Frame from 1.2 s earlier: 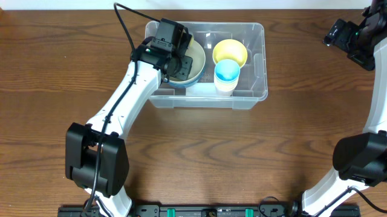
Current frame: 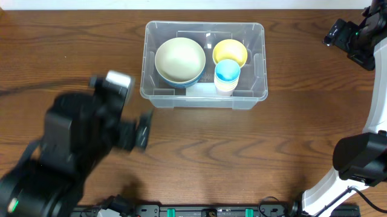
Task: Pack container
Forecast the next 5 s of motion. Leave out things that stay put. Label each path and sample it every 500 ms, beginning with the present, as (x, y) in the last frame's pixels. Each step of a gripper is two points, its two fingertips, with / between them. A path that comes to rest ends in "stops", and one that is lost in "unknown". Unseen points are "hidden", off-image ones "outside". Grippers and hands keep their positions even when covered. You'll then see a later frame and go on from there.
robot's left gripper: (110, 98)/(151, 112) (66, 168)/(111, 173) (65, 146)/(106, 141) (95, 118)/(129, 117) (105, 123)/(136, 121) stops
robot's right gripper: (328, 41)/(356, 59) (328, 41)/(356, 59) (328, 41)/(356, 59) (328, 41)/(356, 59) (328, 41)/(356, 59) (328, 41)/(356, 59) (328, 40)/(356, 58) (310, 45)/(349, 58) (306, 81)/(341, 89) (295, 108)/(333, 107) (282, 121)/(316, 119)

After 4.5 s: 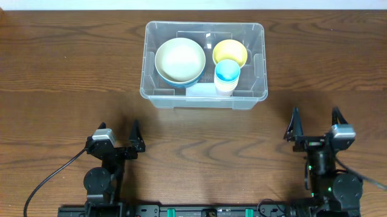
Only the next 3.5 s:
robot's right gripper: (295, 108)/(333, 107) (282, 121)/(316, 119) stops

